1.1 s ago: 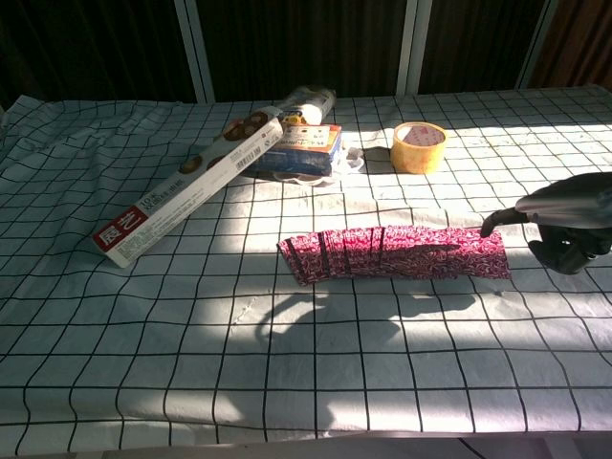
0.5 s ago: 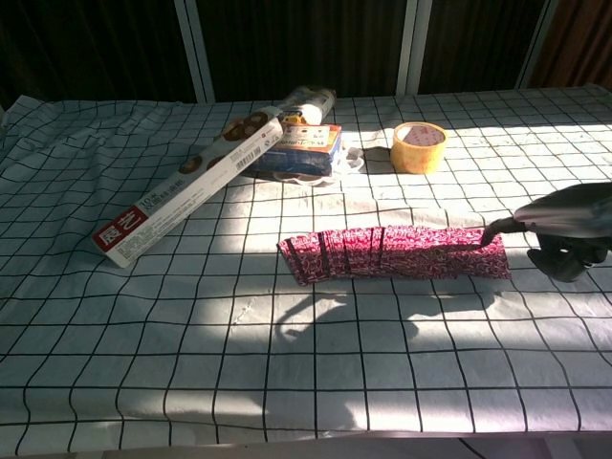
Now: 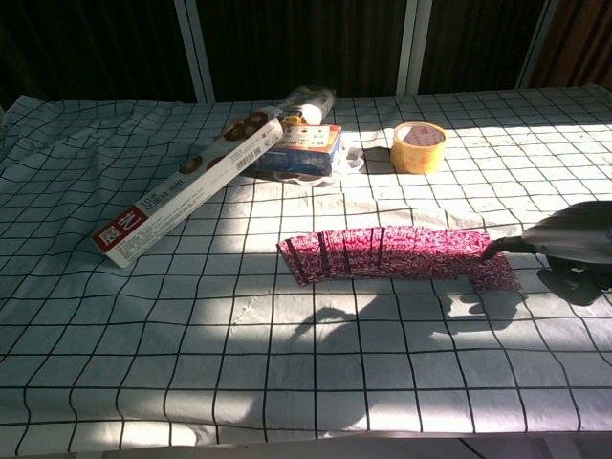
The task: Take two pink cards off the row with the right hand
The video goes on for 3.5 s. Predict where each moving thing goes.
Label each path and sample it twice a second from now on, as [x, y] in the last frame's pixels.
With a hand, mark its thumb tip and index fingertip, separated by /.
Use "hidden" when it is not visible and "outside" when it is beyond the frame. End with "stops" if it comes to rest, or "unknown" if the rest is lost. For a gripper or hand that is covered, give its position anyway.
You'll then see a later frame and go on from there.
pink patterned card: [491, 264] [529, 299] [549, 318] stops
pink patterned card: [472, 254] [472, 254] [472, 254] [471, 254] [475, 247] [506, 234] [542, 228] [542, 228]
five-fingered robot hand: [539, 274]/[484, 258] [589, 319]/[517, 295] [600, 304]/[534, 289] [547, 269]/[496, 259] [524, 258]/[481, 249] [557, 241]/[515, 232] [592, 228]/[552, 221] outside

